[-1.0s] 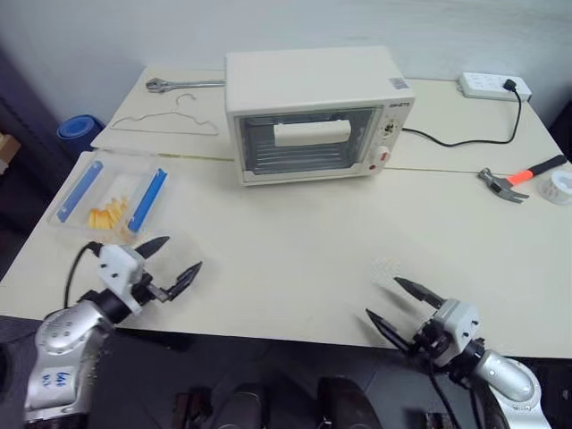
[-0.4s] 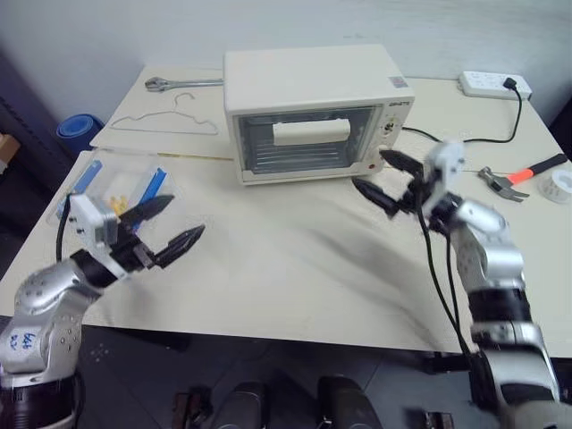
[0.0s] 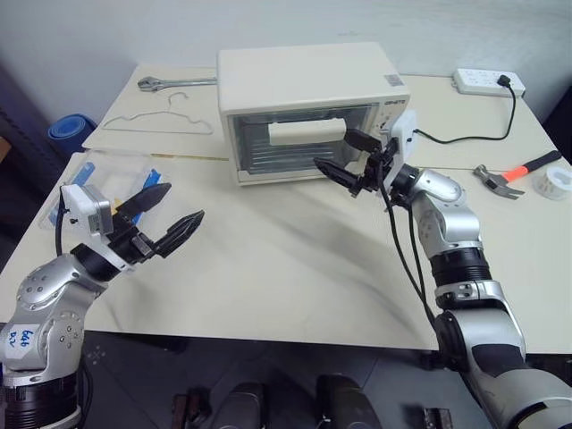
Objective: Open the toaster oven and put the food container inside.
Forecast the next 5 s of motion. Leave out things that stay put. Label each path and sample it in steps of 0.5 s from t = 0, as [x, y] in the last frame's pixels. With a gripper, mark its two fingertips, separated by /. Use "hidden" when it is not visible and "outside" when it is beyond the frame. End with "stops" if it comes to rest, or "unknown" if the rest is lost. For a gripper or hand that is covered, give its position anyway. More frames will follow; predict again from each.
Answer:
glass toaster oven door with white handle: [305, 142] [302, 173] [304, 190] [308, 209] stops
clear food container with blue clips: [109, 198] [109, 198] [109, 198] [109, 198] [109, 198] [109, 198] [109, 198] [109, 198] [126, 201] [189, 214] [245, 203]
left gripper: [172, 184]/[204, 211] [195, 151]/[213, 162] [234, 173]/[239, 176] [261, 217]/[263, 219] [141, 219]/[173, 232] [45, 289]/[49, 290] [60, 221]/[65, 226] [95, 215]/[99, 221] [96, 220]/[98, 223] [146, 211]/[147, 214] [191, 191]/[197, 196]
right gripper: [342, 133]/[314, 160] [339, 178]/[315, 214] [370, 202]/[344, 239] [420, 230]/[391, 264] [400, 195]/[371, 231] [356, 194]/[334, 235] [352, 194]/[333, 235] [352, 199]/[332, 238] [355, 201]/[333, 239] [373, 214]/[350, 250] [380, 221]/[357, 255]

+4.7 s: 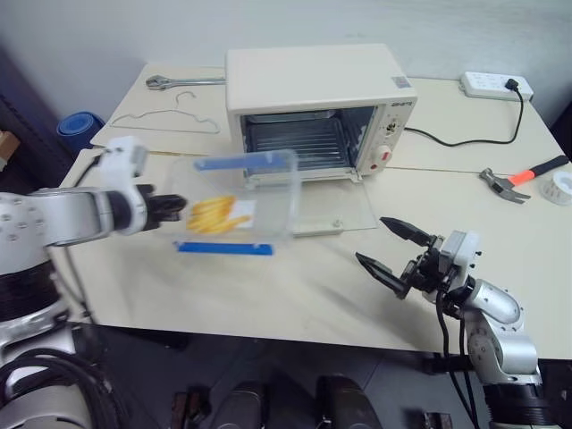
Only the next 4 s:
glass toaster oven door with white handle: [308, 209] [308, 209] [308, 209] [308, 209] [308, 209] [308, 209] [308, 209] [301, 208] [294, 206]
clear food container with blue clips: [231, 203] [254, 203] [277, 204] [296, 204] [294, 184] [293, 164] [288, 143] [286, 142] [283, 141]
left gripper: [185, 199]/[187, 203] [195, 186]/[203, 192] [204, 173]/[220, 181] [203, 185]/[217, 200] [223, 180]/[233, 190] [244, 174]/[250, 180] [256, 165]/[258, 168] [239, 195]/[244, 219] [223, 224]/[229, 270]
right gripper: [380, 218]/[356, 253] [381, 223]/[358, 256] [382, 228]/[361, 259] [363, 263]/[353, 288] [345, 228]/[338, 246] [328, 194]/[324, 204] [311, 162]/[309, 165] [327, 189]/[326, 193] [342, 216]/[342, 220]

